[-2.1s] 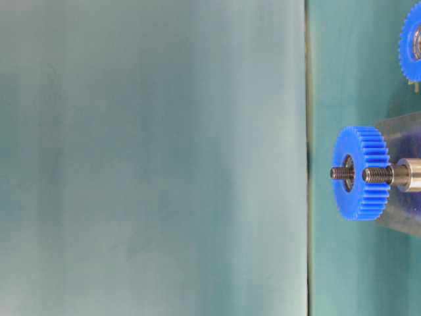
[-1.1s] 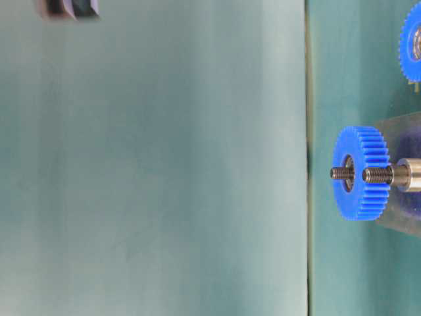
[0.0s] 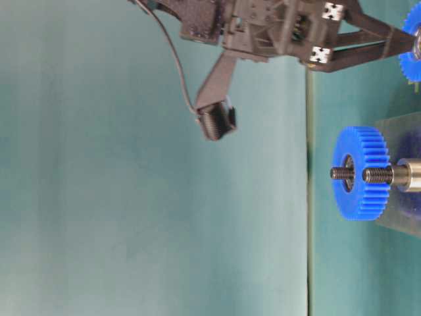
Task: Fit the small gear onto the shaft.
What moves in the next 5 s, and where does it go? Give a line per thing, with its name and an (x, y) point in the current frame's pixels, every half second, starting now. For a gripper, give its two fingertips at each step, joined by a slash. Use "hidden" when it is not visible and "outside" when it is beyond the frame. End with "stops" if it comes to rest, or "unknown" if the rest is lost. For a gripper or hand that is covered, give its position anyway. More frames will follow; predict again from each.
small blue gear: (418, 42) (418, 41) (405, 52) (348, 118) (347, 166) (366, 173) (373, 174) (379, 175) stops
robot's right gripper: (417, 50)/(390, 37) outside/(403, 35) outside/(413, 38) (328, 119)/(323, 108) (346, 165)/(339, 151) (357, 176)/(348, 162) (358, 180)/(348, 166) (361, 183)/(349, 165) (348, 191)/(334, 172) (329, 185)/(329, 184) (330, 190)/(330, 190)

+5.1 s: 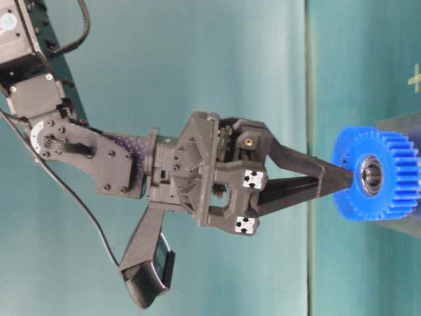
small blue gear: (382, 175) (380, 174) (382, 175) (381, 174) (380, 175) (382, 175) (381, 174) (384, 175) (391, 176) (397, 175) (397, 175)
robot's right gripper: (346, 184)/(346, 183) (370, 131)/(369, 131) (317, 182)/(317, 181) (339, 189)/(339, 188) (375, 129)/(374, 128) (302, 183)/(302, 183) (346, 177)/(346, 176) (341, 133)/(341, 133) (343, 186)/(343, 185) (372, 151)/(372, 151) (342, 109)/(341, 109)

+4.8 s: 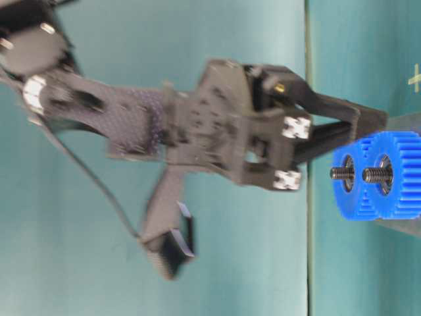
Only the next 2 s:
robot's right gripper: (380, 123)/(380, 123) (290, 64)/(290, 64) (280, 28)/(280, 28) (283, 56)/(283, 55) (301, 51)/(299, 46)

